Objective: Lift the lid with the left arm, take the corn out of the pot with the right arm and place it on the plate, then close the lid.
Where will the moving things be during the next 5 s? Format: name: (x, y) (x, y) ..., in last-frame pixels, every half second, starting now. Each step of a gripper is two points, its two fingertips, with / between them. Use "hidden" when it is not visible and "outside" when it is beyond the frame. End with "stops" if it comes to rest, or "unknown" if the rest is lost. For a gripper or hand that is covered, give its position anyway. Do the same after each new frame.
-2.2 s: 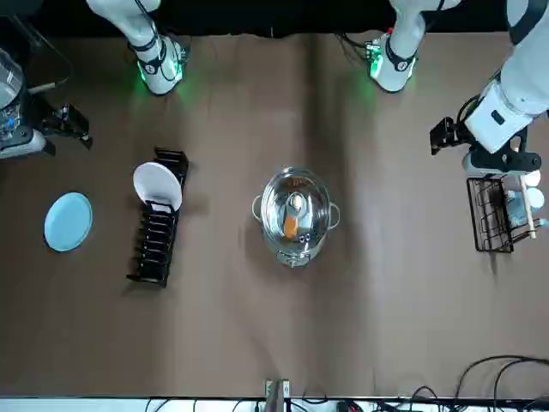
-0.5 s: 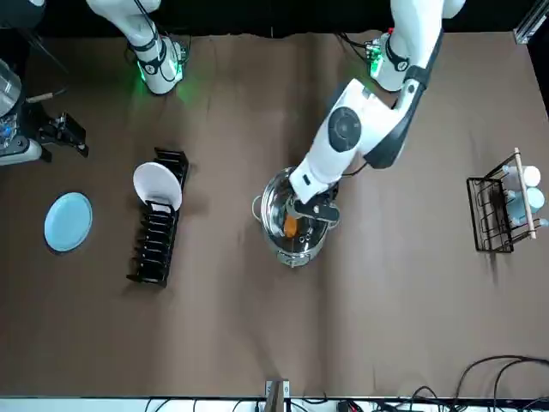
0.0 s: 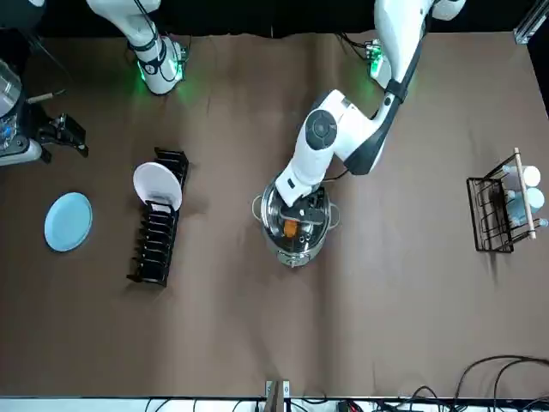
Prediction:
glass pot lid: (296, 208) (296, 208) (296, 208) (296, 208) (297, 208) (307, 209) (341, 211) (397, 207) (421, 205) stops
left gripper: (87, 156)/(83, 139) (92, 157)/(88, 139) (129, 158)/(124, 140) (168, 159)/(165, 141) (204, 162)/(204, 144) (228, 169)/(230, 152) (256, 180)/(260, 165) (283, 187)/(299, 181) (285, 199)/(306, 198) (286, 207)/(304, 207) (287, 212)/(302, 212)
right gripper: (290, 209)/(305, 199) (289, 206)/(305, 198) (291, 205)/(303, 199) (292, 204)/(302, 199) (292, 205)/(303, 199) (303, 206)/(314, 200) (339, 206)/(349, 201) (396, 201)/(403, 192) (421, 199)/(426, 189) stops

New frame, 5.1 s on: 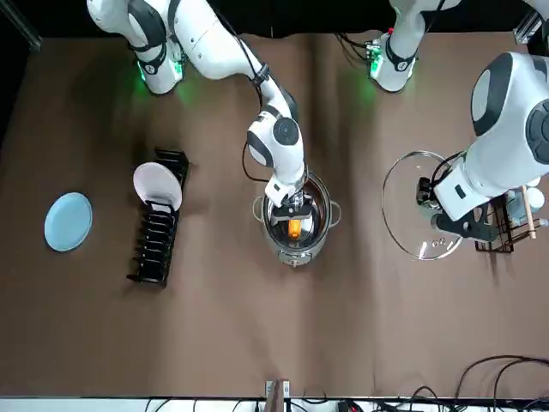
glass pot lid: (424, 205) (418, 203) (416, 203) (370, 202) (323, 201) (300, 205) (297, 208) stops
orange corn cob: (294, 215) (297, 215) (293, 207) (216, 216) (139, 225) (77, 228) (57, 225) (61, 222) (64, 223) stops
left gripper: (287, 213)/(301, 213) (291, 211)/(303, 211) (287, 203)/(301, 203) (217, 213)/(222, 208) (147, 223)/(144, 213) (88, 226)/(80, 214) (60, 225)/(60, 213) (57, 227)/(68, 213) (58, 230)/(73, 213) (63, 228)/(78, 208) (79, 213)/(85, 195)
right gripper: (423, 198)/(428, 188) (417, 197)/(422, 186) (415, 197)/(420, 186) (368, 196)/(375, 188) (320, 196)/(330, 190) (296, 201)/(307, 195) (293, 204)/(303, 199) (292, 205)/(304, 199) (291, 205)/(305, 198) (304, 202)/(318, 192) (345, 189)/(354, 176)

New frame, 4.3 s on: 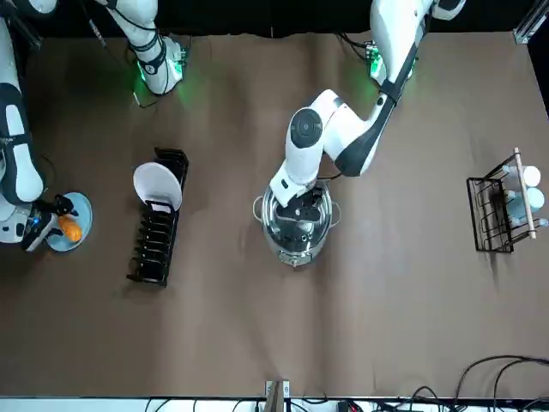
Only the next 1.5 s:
left gripper: (58, 233)/(75, 212) (74, 218)/(83, 199) (89, 203)/(90, 186) (104, 190)/(96, 174)
right gripper: (290, 206)/(306, 197) (331, 193)/(342, 182) (373, 180)/(378, 166) (412, 168)/(411, 151)

